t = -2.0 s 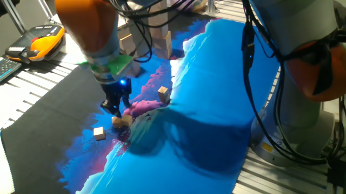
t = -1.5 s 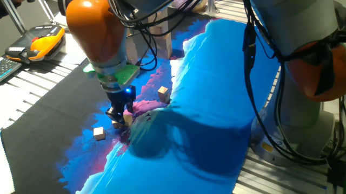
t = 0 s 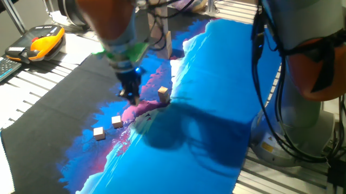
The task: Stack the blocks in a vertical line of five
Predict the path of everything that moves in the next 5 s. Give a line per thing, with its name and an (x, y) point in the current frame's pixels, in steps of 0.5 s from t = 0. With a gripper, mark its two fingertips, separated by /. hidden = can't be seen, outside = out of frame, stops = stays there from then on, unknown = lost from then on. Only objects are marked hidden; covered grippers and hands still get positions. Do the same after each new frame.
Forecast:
small wooden cube: (135, 101) (147, 89) (154, 88) (156, 88) (156, 87) (158, 87) (161, 87) stops
gripper: (133, 103)/(136, 97) (146, 91)/(149, 86) (154, 89)/(157, 84) (154, 89)/(157, 84) (154, 89)/(157, 84) (159, 85)/(163, 80) (161, 87)/(165, 82) stops

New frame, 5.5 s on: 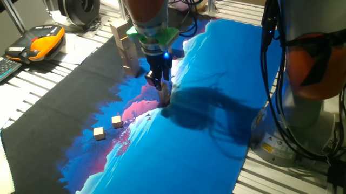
gripper: (159, 88)/(166, 80) (155, 88)/(163, 80) (148, 95)/(155, 88) (149, 97)/(149, 97) stops

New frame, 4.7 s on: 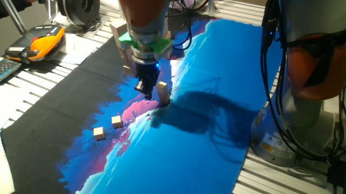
gripper: (148, 98)/(148, 98) (148, 98)/(148, 98) (137, 97)/(137, 97) (121, 101)/(121, 101) (113, 110)/(116, 108) (108, 116)/(118, 111) (107, 120)/(125, 111) (108, 120)/(125, 113) (107, 121)/(120, 116) stops

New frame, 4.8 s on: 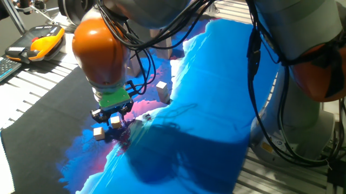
small wooden cube: (116, 122) (117, 121) (120, 114) (132, 99) (137, 89) (139, 82) (145, 75) (151, 71) (154, 73) (155, 73) (160, 73)
gripper: (108, 122)/(121, 117) (110, 121)/(119, 118) (114, 115)/(122, 111) (129, 100)/(135, 95) (134, 83)/(139, 78) (134, 83)/(139, 77) (140, 75)/(144, 69) (148, 71)/(152, 66) (150, 73)/(154, 68) (150, 73)/(154, 68) (156, 72)/(160, 67)

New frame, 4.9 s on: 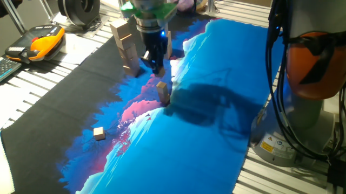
small wooden cube: (160, 72) (160, 79) (160, 80) stops
gripper: (156, 71)/(160, 67) (157, 78)/(161, 73) (157, 79)/(161, 75) (157, 80)/(161, 76) (157, 81)/(161, 76) (155, 82)/(163, 75) (149, 78)/(161, 67) (146, 79)/(152, 74) (148, 78)/(148, 78) stops

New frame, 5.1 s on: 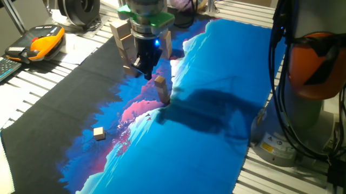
gripper: (148, 78)/(148, 78) (148, 78)/(148, 78) (141, 80)/(142, 79) (122, 94)/(130, 89) (109, 111)/(122, 105) (110, 116)/(117, 111) (112, 115)/(112, 115) (97, 124)/(107, 120) (90, 130)/(105, 126) (90, 132)/(104, 128) (90, 133)/(104, 129)

